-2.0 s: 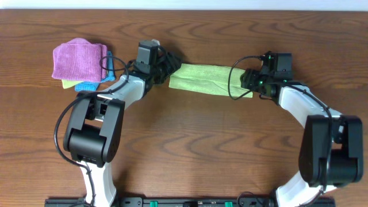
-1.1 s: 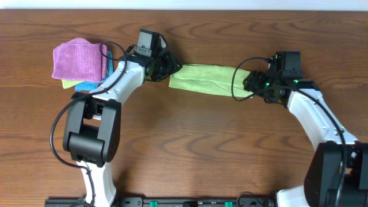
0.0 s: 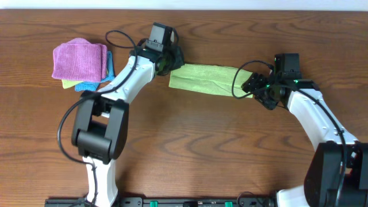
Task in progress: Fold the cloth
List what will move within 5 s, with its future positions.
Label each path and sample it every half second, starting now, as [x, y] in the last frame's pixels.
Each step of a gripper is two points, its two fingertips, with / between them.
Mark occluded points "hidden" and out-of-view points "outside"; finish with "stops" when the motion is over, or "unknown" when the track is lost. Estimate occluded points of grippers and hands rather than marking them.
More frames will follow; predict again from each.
green cloth: [210, 80] [210, 80] [210, 80] [210, 79] [209, 79] [209, 79] [209, 78] [205, 78] [201, 77] [197, 76] [194, 75]
robot's left gripper: [179, 62]/[180, 62] [178, 70]/[178, 70] [177, 71]/[178, 71] [176, 73]/[177, 73] [176, 73]/[176, 73] stops
robot's right gripper: [243, 86]/[257, 97] [241, 89]/[256, 101] [234, 90]/[247, 100] [233, 85]/[246, 95] [237, 84]/[245, 90] [243, 86]/[243, 86] [240, 86]/[240, 86] [230, 80]/[230, 80] [212, 77]/[212, 77] [200, 75]/[200, 75] [192, 72]/[192, 72]

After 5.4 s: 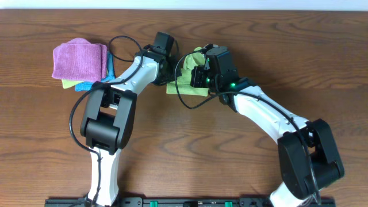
green cloth: [191, 74] [188, 76] [184, 77] stops
robot's left gripper: [173, 77]/[174, 77] [165, 70]/[166, 70] [156, 61]/[156, 61] [143, 57]/[144, 57] [138, 54]/[138, 54] stops
robot's right gripper: [193, 72]/[193, 72] [186, 75]/[186, 75] [182, 72]/[182, 72] [172, 75]/[172, 75] [157, 82]/[180, 79] [160, 74]/[184, 69] [163, 76]/[186, 67] [159, 83]/[181, 73] [159, 82]/[179, 73] [159, 82]/[178, 74] [161, 85]/[178, 77]

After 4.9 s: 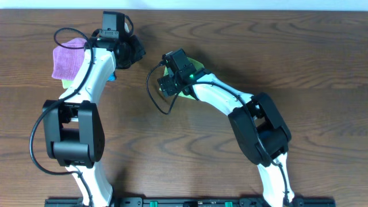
robot's left gripper: [139, 54]/[139, 54] [139, 54]/[140, 53] [139, 54]/[140, 54] [139, 54]/[140, 54] [139, 54]/[140, 54] [139, 54]/[140, 54] [139, 54]/[140, 54] [139, 54]/[140, 54] [138, 55]/[142, 53] [142, 52]/[147, 49] [144, 64]/[149, 61]
robot's right gripper: [161, 85]/[178, 78] [160, 85]/[178, 77] [157, 78]/[174, 70] [159, 77]/[175, 70] [162, 77]/[174, 71] [170, 78]/[170, 78] [169, 86]/[169, 86] [156, 98]/[174, 88] [163, 84]/[189, 71] [235, 85]/[269, 78] [264, 130]/[298, 131]

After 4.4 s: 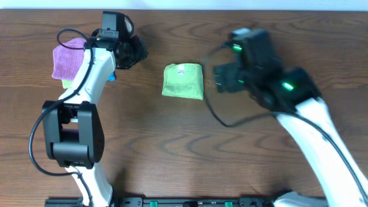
green cloth: [183, 81] [183, 81] [183, 81] [183, 81] [183, 81] [183, 81] [184, 80] [185, 80] [182, 78] [170, 63] [139, 44]
robot's left gripper: [142, 55]/[146, 52] [143, 59]/[148, 56] [135, 77]/[141, 73] [135, 112]/[151, 93] [154, 105]/[161, 85] [159, 104]/[164, 85] [169, 95]/[175, 76] [171, 90]/[174, 85] [172, 85]/[172, 85] [159, 57]/[160, 56] [127, 34]/[128, 33]
robot's right gripper: [220, 73]/[253, 65] [257, 124]/[291, 123] [271, 130]/[305, 135] stops

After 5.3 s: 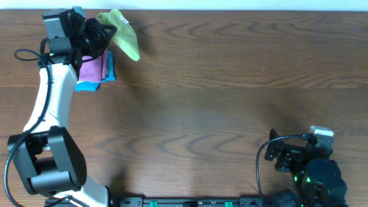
green cloth: [121, 33] [104, 33] [98, 33] [94, 37] [89, 43] [87, 49] [83, 53] [80, 58] stops
robot's left gripper: [113, 29]/[113, 29] [93, 30]/[93, 30] [90, 30]/[90, 30] [84, 33]/[84, 32] [78, 44]/[78, 44] [72, 57]/[72, 56] [67, 64]/[67, 64] [67, 69]/[68, 68] [60, 78]/[74, 59] [53, 73]/[68, 52] [51, 66]/[68, 45]

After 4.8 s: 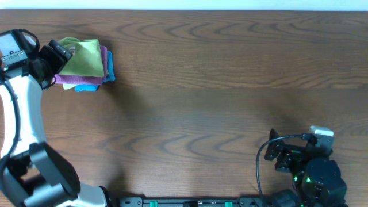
robot's left gripper: [51, 73]/[67, 52] [55, 59]/[77, 41] [55, 93]/[91, 88] [74, 122]/[111, 127] [94, 140]/[124, 145] [97, 146]/[125, 148] [92, 149]/[120, 146] stops
robot's right gripper: [272, 130]/[306, 135] [272, 130]/[306, 135] [272, 130]/[306, 135] [272, 130]/[306, 135] [272, 130]/[306, 135] [272, 130]/[306, 135] [272, 130]/[306, 135] [272, 130]/[306, 135] [275, 134]/[307, 141] [258, 140]/[288, 141] [258, 142]/[288, 141]

